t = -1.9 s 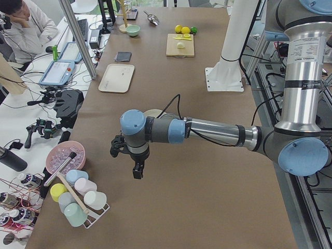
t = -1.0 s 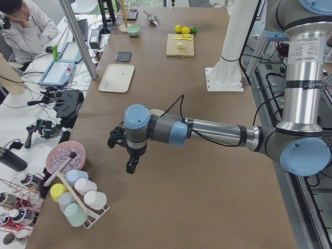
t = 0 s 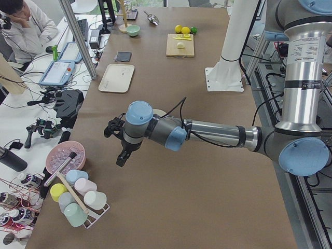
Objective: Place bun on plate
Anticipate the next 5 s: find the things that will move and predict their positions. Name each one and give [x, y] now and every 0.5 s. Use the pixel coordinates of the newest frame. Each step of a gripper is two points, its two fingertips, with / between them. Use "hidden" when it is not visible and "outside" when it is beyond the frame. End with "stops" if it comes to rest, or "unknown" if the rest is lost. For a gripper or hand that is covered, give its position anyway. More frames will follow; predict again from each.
cream round plate: [155, 119] [155, 119] [155, 119] [155, 119] [155, 119] [154, 116] [154, 112] [154, 105] [159, 92] [163, 79] [164, 77]
left gripper: [119, 166]/[121, 163] [125, 160]/[127, 158] [131, 154]/[132, 152] [137, 149]/[138, 146] [144, 144]/[146, 142] [146, 139]/[147, 136] [145, 133]/[147, 130] [147, 123]/[149, 121] [153, 107]/[155, 104] [159, 91]/[160, 88] [151, 93]/[152, 90]
right gripper: outside outside outside [167, 16]/[168, 15] [166, 21]/[167, 19] [166, 22]/[167, 20] [166, 22]/[167, 21] [166, 22]/[167, 21] [166, 22]/[167, 21] [166, 22]/[167, 21] [168, 28]/[169, 26]

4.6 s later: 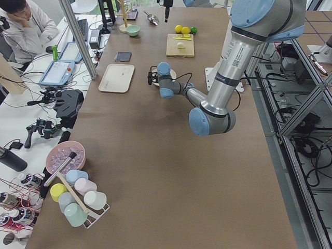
pale round bun: [181, 45] [181, 45] [181, 45] [181, 45] [181, 45] [181, 45] [181, 45] [179, 46] [177, 48] [172, 55] [168, 65]
left gripper: [160, 88]/[161, 86] [149, 94]/[150, 91] [137, 99]/[139, 96] [129, 111]/[130, 108] [124, 128]/[125, 126] [120, 145]/[122, 143] [121, 161]/[122, 158] [121, 168]/[123, 165] [122, 169]/[123, 166] stops
right gripper: [166, 22]/[167, 21] [168, 29]/[169, 27] [171, 36]/[171, 34] [174, 41]/[174, 38] [177, 44]/[178, 42] [180, 47]/[181, 44] [180, 48]/[181, 45] [179, 49]/[179, 46] [177, 50]/[177, 47] [172, 57]/[172, 54] [167, 67]/[168, 63]

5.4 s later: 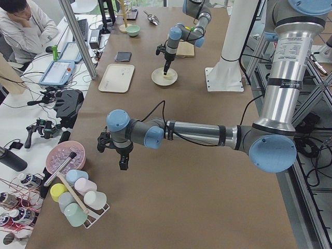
left gripper: [123, 170]/[125, 167] [123, 170]/[125, 167] [128, 173]/[129, 171] [131, 179]/[133, 176] [133, 187]/[135, 183] stops
right gripper: [165, 75]/[165, 72] [165, 75]/[165, 72] [159, 67]/[159, 64] [154, 54]/[154, 52] [150, 39]/[151, 37] outside outside outside outside outside outside

